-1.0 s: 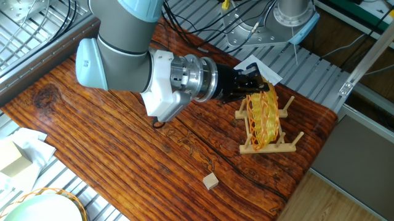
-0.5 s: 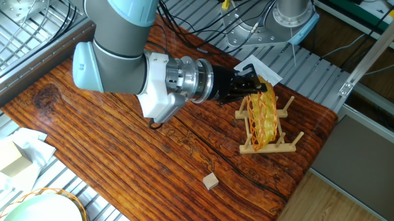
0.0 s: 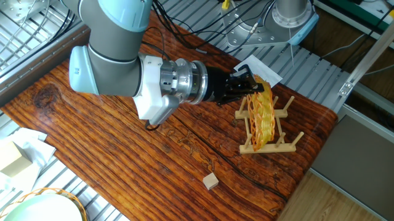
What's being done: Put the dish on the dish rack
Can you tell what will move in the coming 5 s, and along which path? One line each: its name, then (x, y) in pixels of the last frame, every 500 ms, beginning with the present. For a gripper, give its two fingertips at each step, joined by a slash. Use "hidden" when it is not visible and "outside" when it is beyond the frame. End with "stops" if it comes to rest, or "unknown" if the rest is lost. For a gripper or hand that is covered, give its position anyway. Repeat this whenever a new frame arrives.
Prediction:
yellow and orange woven dish: (261, 113) (260, 113) (257, 113) (254, 114) (254, 114) (251, 115) (245, 114) (239, 114) stops
wooden dish rack: (267, 127) (267, 127) (267, 127) (267, 127) (268, 127) (268, 125) (262, 124) (255, 123) stops
gripper: (260, 87)/(260, 87) (256, 89)/(256, 90) (250, 91)/(250, 91) (246, 90)/(246, 91) (244, 90)/(244, 90) (242, 90)/(242, 91) (241, 88)/(241, 88) (243, 87)/(243, 87) (242, 89)/(242, 90) (246, 87)/(236, 96) (246, 87)/(232, 101)

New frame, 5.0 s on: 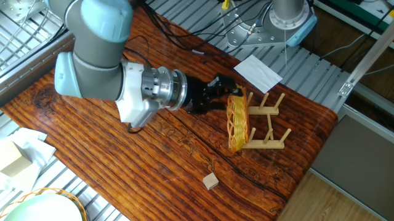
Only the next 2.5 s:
gripper: (247, 87)/(232, 101) (241, 85)/(224, 97) (237, 83)/(226, 88) (204, 87)/(204, 87) (164, 97)/(164, 97) (147, 118)/(147, 118)

